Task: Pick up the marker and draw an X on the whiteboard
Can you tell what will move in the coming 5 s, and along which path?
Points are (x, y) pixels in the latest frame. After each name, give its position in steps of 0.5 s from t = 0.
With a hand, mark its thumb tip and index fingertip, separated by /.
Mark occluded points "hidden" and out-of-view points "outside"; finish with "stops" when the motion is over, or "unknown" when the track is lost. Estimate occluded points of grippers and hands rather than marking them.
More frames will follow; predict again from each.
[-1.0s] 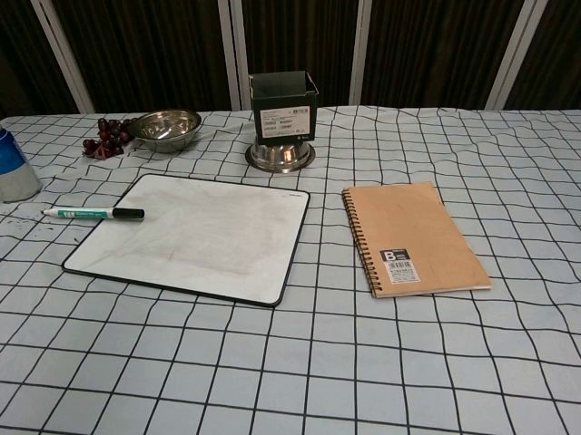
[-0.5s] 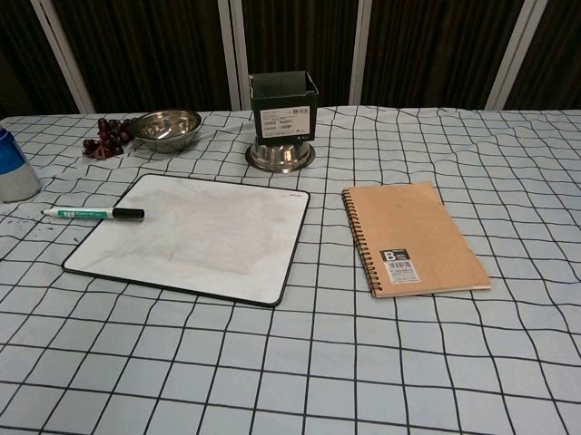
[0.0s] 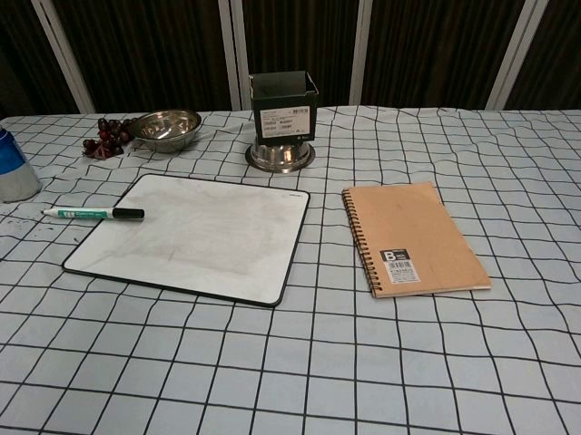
green and white marker with black cap: (94, 213) (94, 213) (94, 213) (94, 213) (101, 205) (138, 178) (210, 156) (246, 168) (243, 174) (213, 160) (212, 135)
robot hand: outside (10, 186)/(25, 159) (44, 198)/(55, 177) (85, 218)/(93, 202) (104, 215)/(108, 200) (143, 188)/(144, 172) (215, 167)/(211, 148) (253, 178)/(247, 160) (248, 184)/(244, 167) (218, 169)/(214, 152) (216, 144)/(210, 127)

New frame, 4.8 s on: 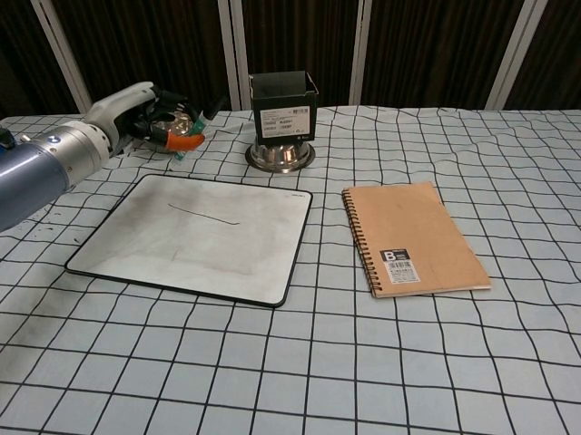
green and white marker with black cap: (199, 129) (231, 145) (254, 158) (249, 170) (219, 182) (210, 143) (238, 149) (260, 161) (270, 170) (274, 152) (239, 157)
robot hand: (203, 138)/(197, 121) (235, 154)/(229, 138) (258, 167)/(253, 151) (255, 177)/(250, 162) (225, 190)/(220, 173) (217, 152)/(209, 134) (245, 158)/(238, 141) (265, 169)/(259, 154) (276, 178)/(270, 162) (282, 160)/(275, 144) (244, 166)/(241, 149)

